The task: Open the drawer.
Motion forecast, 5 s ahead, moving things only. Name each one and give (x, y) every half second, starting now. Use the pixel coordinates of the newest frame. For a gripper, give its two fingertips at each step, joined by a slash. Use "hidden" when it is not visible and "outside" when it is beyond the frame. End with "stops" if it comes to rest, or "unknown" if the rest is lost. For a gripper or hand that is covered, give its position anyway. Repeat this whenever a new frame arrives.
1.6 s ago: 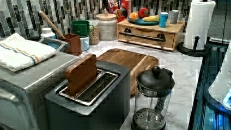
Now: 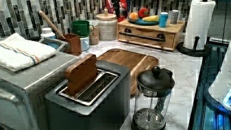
wooden drawer with black handle: (149, 34) (149, 34) (149, 34) (149, 34) (149, 34) (149, 34) (149, 34) (149, 34) (147, 36) (142, 40) (139, 43)
black robot gripper: (117, 16)/(123, 10) (124, 18)/(131, 12) (129, 21)/(136, 14) (130, 27)/(137, 21) (132, 35)/(139, 28) (135, 43)/(141, 35) (134, 44)/(141, 37) (131, 44)/(140, 37) (127, 47)/(135, 40) (120, 53)/(129, 45) (116, 56)/(125, 49)

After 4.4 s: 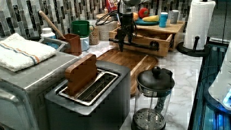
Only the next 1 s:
wooden drawer with black handle: (143, 40) (139, 42) (138, 44)
black robot gripper: (121, 52)/(130, 44) (117, 56)/(126, 48) (115, 58)/(126, 51)

